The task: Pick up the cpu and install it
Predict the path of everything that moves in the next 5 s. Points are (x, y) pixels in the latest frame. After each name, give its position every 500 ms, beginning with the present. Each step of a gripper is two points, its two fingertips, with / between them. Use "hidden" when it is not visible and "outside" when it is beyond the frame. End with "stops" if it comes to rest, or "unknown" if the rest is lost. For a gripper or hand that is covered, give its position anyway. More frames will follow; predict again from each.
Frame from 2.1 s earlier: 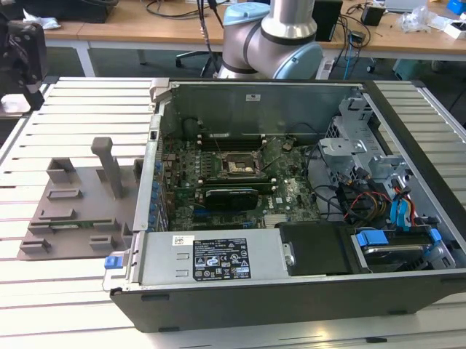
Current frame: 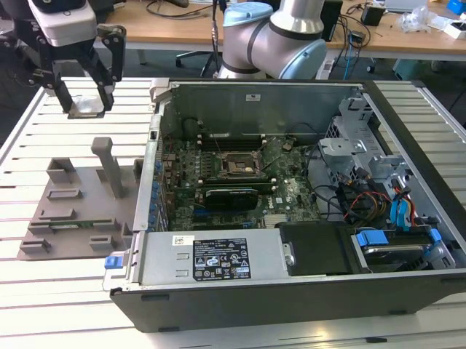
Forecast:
square silver CPU: (87, 107) (97, 107) (106, 107) (116, 107) (125, 107) (132, 107) (139, 107) (147, 107) (155, 107) (163, 107) (176, 107)
gripper: (109, 109)/(75, 111) (116, 109)/(82, 111) (123, 109)/(89, 111) (135, 110)/(101, 111) (144, 110)/(111, 111) (151, 110)/(118, 111) (158, 110)/(125, 112) (165, 110)/(132, 112) (173, 110)/(140, 112) (181, 110)/(149, 112) (192, 110)/(160, 112)

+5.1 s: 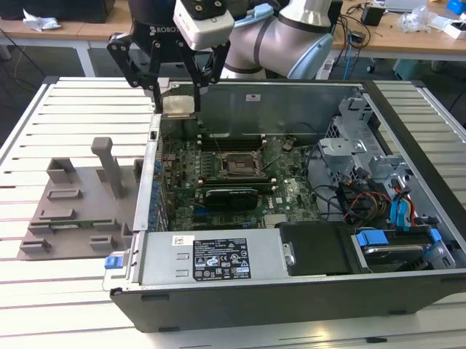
square silver CPU: (178, 107) (183, 107) (190, 107) (199, 108) (206, 108) (213, 108) (219, 108) (224, 109) (229, 109) (233, 111) (236, 113)
gripper: (194, 110)/(162, 112) (201, 110)/(169, 112) (208, 110)/(176, 112) (215, 110)/(184, 112) (222, 111)/(190, 112) (228, 111)/(196, 113) (234, 111)/(203, 113) (239, 111)/(208, 113) (243, 112)/(212, 114) (247, 114)/(216, 115) (251, 117)/(221, 118)

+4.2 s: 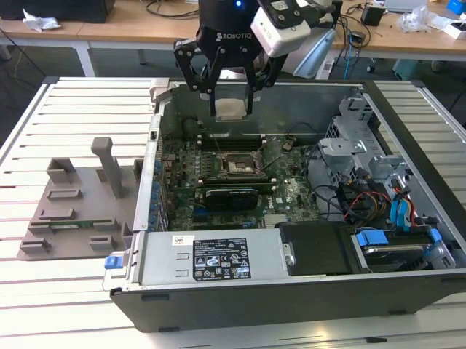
square silver CPU: (231, 110) (234, 111) (237, 113) (240, 115) (243, 116) (246, 117) (248, 118) (248, 119) (248, 120) stops
gripper: (245, 113)/(214, 114) (248, 115)/(218, 116) (252, 117)/(222, 119) (253, 118)/(225, 119) (257, 118)/(229, 120) (259, 119)/(231, 121) (261, 120)/(233, 122) (261, 122)/(234, 123) stops

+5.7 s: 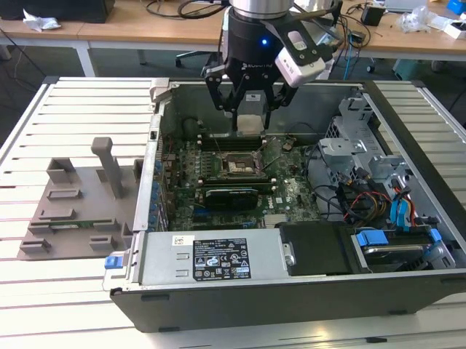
square silver CPU: (250, 125) (250, 127) (252, 129) (253, 130) (253, 132) (253, 133) (253, 135) (252, 137) (252, 139) stops
gripper: (263, 127)/(235, 129) (263, 129)/(236, 131) (265, 131)/(238, 133) (266, 133)/(240, 134) (265, 134)/(240, 136) (265, 135)/(239, 137) (265, 137)/(239, 139) (264, 139)/(239, 141) (264, 141)/(239, 142) (263, 143)/(239, 144) (263, 145)/(238, 147)

